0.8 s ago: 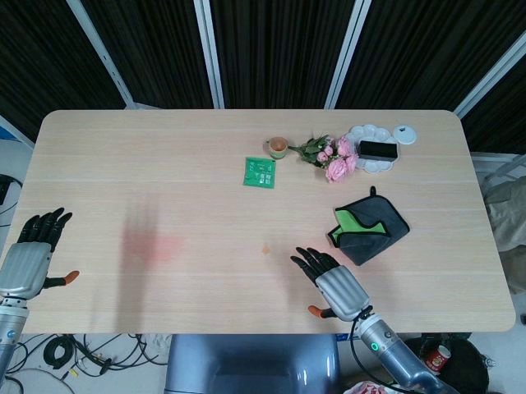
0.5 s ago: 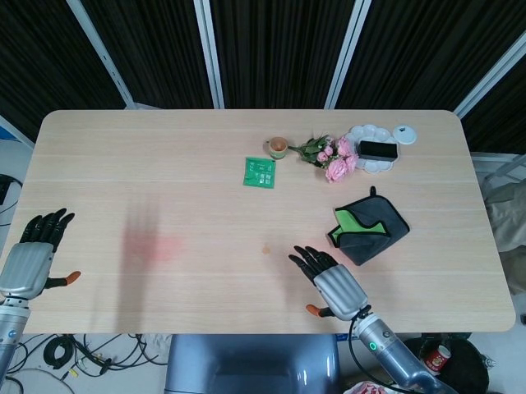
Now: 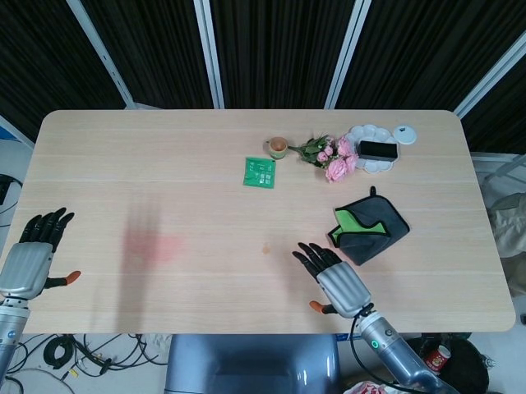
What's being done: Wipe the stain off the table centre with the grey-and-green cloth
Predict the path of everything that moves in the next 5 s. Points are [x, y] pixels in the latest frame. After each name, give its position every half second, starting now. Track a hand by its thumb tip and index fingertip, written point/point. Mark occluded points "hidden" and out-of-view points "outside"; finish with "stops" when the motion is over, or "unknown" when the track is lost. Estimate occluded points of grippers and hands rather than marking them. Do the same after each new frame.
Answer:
grey-and-green cloth: [369, 227] [369, 227] [369, 227] [369, 226] [371, 222] [372, 221] [365, 223] [330, 230] [281, 244] [263, 250] [284, 241]
right hand: [311, 303]/[293, 253] [331, 284]/[317, 235] [348, 267]/[337, 220] [357, 257]/[350, 211] [364, 248]/[363, 204] [366, 245]/[367, 206] [364, 236]/[360, 215] [335, 237]/[327, 223] [290, 250]/[280, 236] [273, 257]/[263, 243] [291, 249]/[283, 236]

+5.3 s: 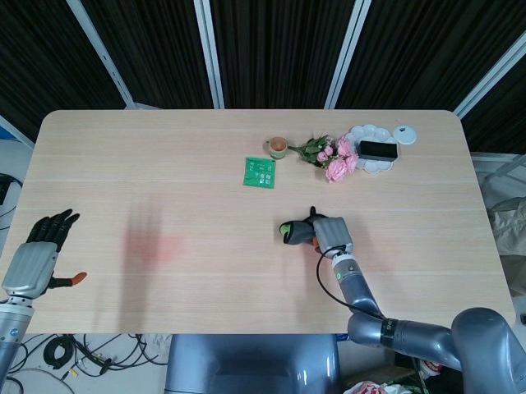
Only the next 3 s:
grey-and-green cloth: [308, 230] [268, 249] [244, 271] [287, 242] [339, 229] [361, 230] [361, 230]
right hand: [314, 238]/[307, 225] [273, 260]/[264, 247] [251, 280]/[240, 267] [293, 252]/[284, 238] [350, 238]/[344, 211] [390, 247]/[389, 198] [408, 259]/[408, 206]

